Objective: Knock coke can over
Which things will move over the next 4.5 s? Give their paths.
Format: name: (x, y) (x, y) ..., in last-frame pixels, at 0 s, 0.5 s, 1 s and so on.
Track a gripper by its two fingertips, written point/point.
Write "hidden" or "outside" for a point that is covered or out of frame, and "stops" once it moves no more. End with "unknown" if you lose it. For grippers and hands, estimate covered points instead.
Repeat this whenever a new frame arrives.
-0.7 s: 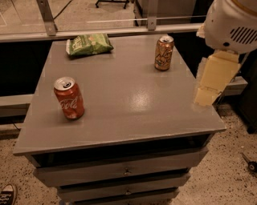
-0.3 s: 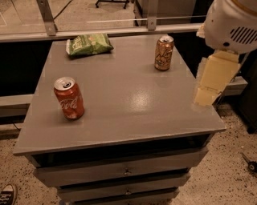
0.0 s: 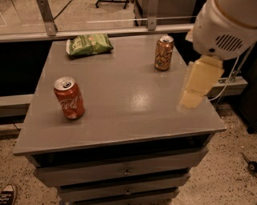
red coke can: (69, 99) (69, 99) (69, 99) (69, 99) (69, 99) (69, 92) (69, 85) (70, 83) (70, 80) (70, 79)
robot gripper: (186, 112)/(184, 109) (138, 117)/(137, 115) (104, 119)/(103, 117) (82, 118)/(81, 116) (70, 115)/(70, 113) (65, 98)/(64, 96) (59, 81)/(59, 79) (71, 79)/(71, 77) (83, 78)/(83, 75) (91, 76)/(91, 74)

